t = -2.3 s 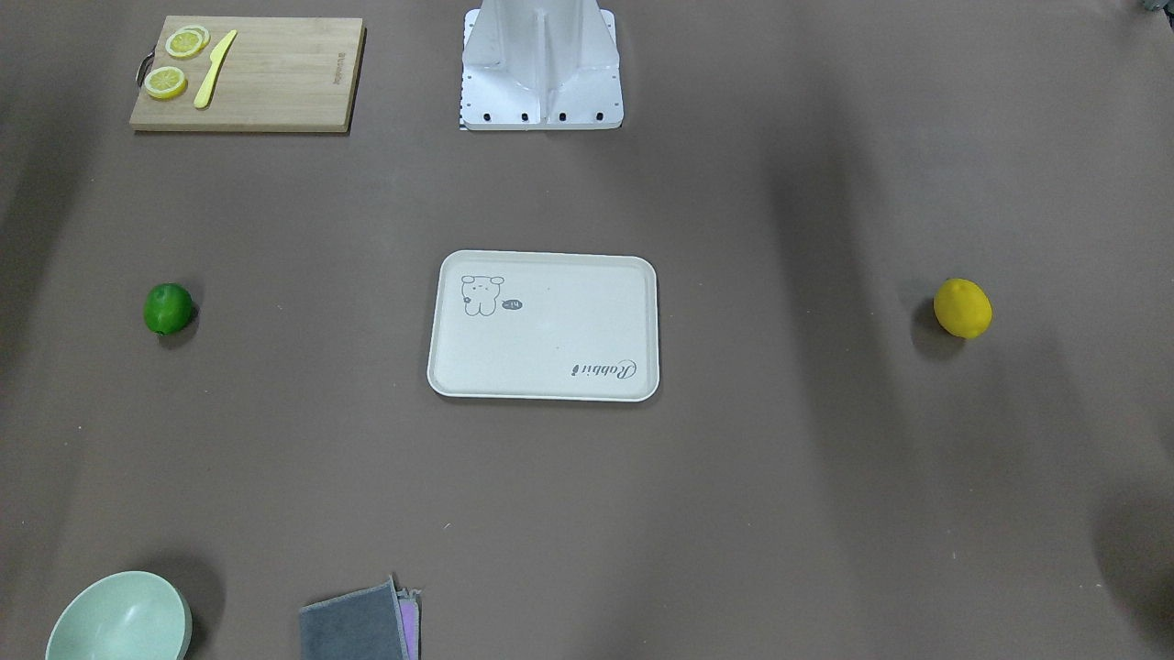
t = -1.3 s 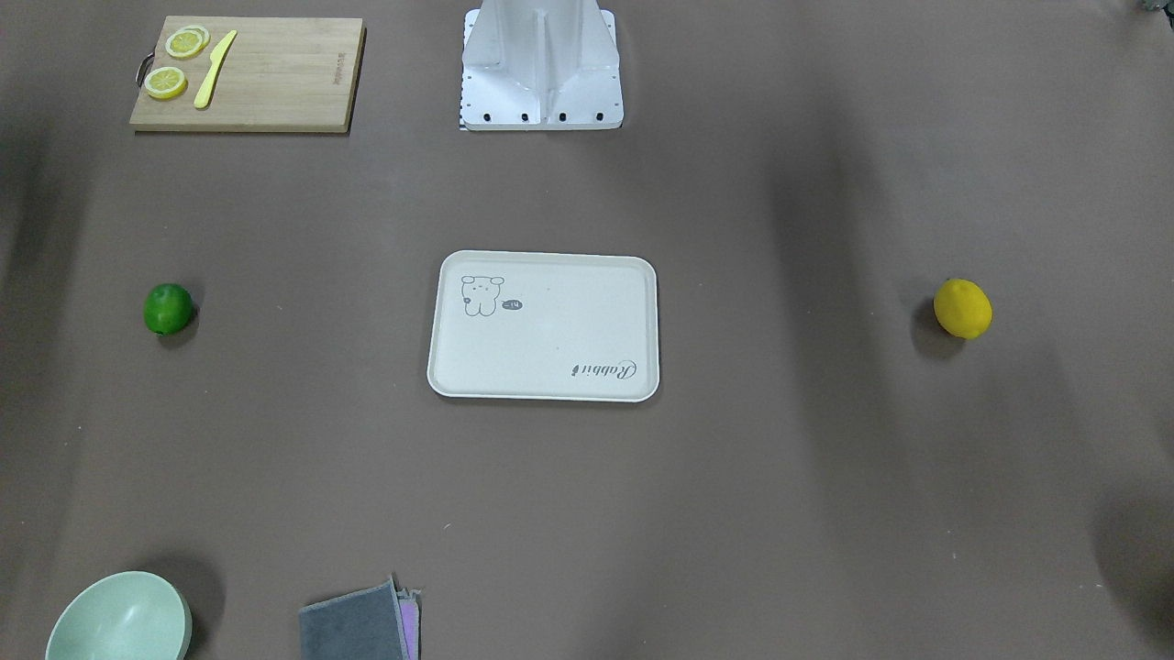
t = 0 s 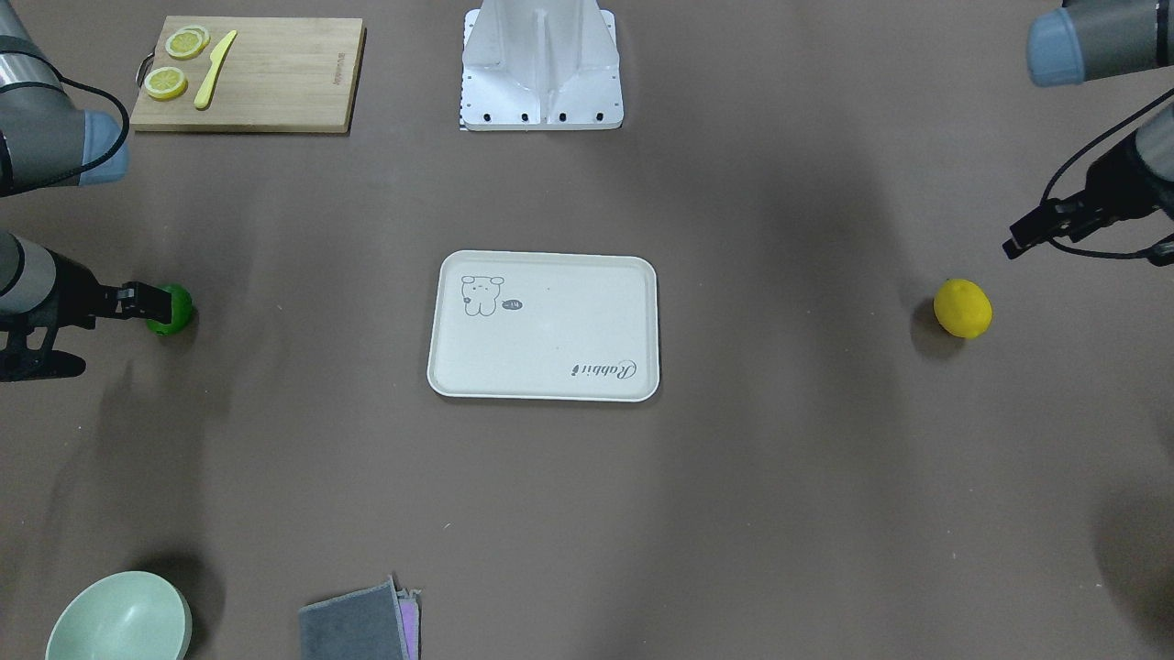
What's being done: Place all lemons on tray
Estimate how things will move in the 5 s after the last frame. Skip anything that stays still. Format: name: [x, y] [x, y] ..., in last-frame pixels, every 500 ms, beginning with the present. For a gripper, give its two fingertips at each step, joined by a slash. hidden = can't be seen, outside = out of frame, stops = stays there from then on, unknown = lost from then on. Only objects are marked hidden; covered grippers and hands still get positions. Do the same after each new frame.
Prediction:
green lime: [169, 308] [168, 309] [167, 311] [170, 312] [179, 315] [188, 318] [234, 315] [304, 308] [375, 301] [413, 303] [448, 306]
yellow lemon: [963, 308] [963, 308] [963, 308] [963, 308] [963, 308] [963, 308] [959, 304] [952, 298] [945, 292] [872, 289] [793, 286]
robot's left gripper: [1068, 237]/[1008, 252] [1024, 274]/[968, 285] [1029, 283]/[976, 293] [1017, 291]/[964, 302] [1001, 296]/[948, 307] [1000, 299]/[947, 310] [990, 302]/[943, 312] [978, 302]/[940, 310] [965, 287]/[926, 295] [922, 283]/[876, 294] [819, 271]/[767, 282]
robot's right gripper: [172, 319]/[103, 325] [194, 313]/[128, 320] [200, 311]/[140, 317] [197, 310]/[156, 314] [203, 311]/[166, 315] [221, 318]/[184, 324] [246, 327]/[208, 335] [304, 326]/[266, 335] [394, 301]/[357, 309] [450, 289]/[413, 294] [470, 302]/[433, 305]

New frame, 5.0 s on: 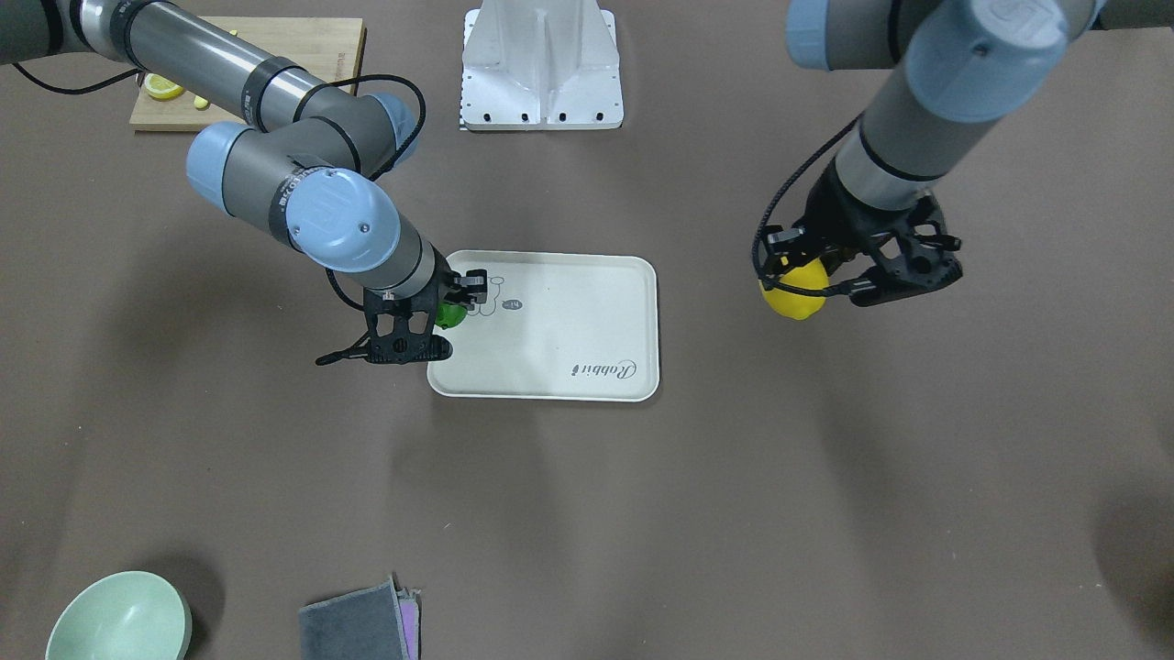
green lime: [448, 306] [458, 314] [468, 322] [475, 329] stops
yellow lemon: [794, 286] [727, 276] [660, 266] [613, 262] [613, 274] stops
robot's left gripper: [822, 271]/[770, 282] [696, 237]/[647, 247] [639, 227]/[594, 235] [634, 262]/[592, 268] [640, 282]/[590, 288] [687, 310]/[623, 320] [793, 345]/[725, 356] [964, 359]/[895, 371] [1067, 315]/[1003, 326] [1104, 259]/[1047, 268] outside/[1145, 252]
robot's right gripper: [470, 302]/[433, 305] [493, 316]/[456, 322] [493, 323]/[432, 332] [448, 349]/[382, 356] [385, 375]/[318, 378] [285, 398]/[215, 400] [165, 397]/[95, 400] [59, 354]/outside outside outside outside

